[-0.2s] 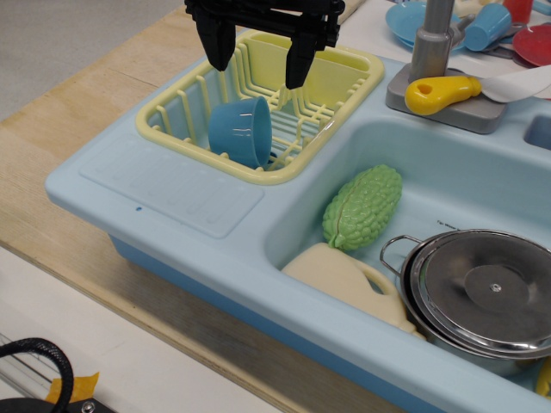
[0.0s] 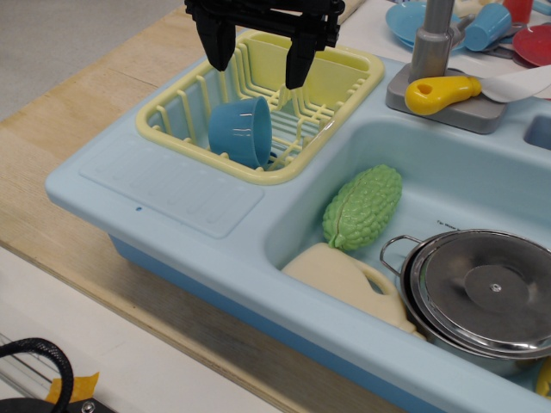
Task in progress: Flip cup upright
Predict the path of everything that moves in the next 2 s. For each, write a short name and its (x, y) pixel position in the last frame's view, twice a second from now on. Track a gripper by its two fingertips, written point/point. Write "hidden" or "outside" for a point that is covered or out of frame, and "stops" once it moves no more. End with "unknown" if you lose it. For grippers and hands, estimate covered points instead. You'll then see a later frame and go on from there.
blue plastic cup: (243, 132) (243, 132) (249, 133) (264, 136) (274, 140)
black robot gripper: (220, 69)/(294, 87) (224, 95)/(294, 113) (223, 118)/(289, 133) (222, 136)/(274, 142) (231, 146)/(257, 144)

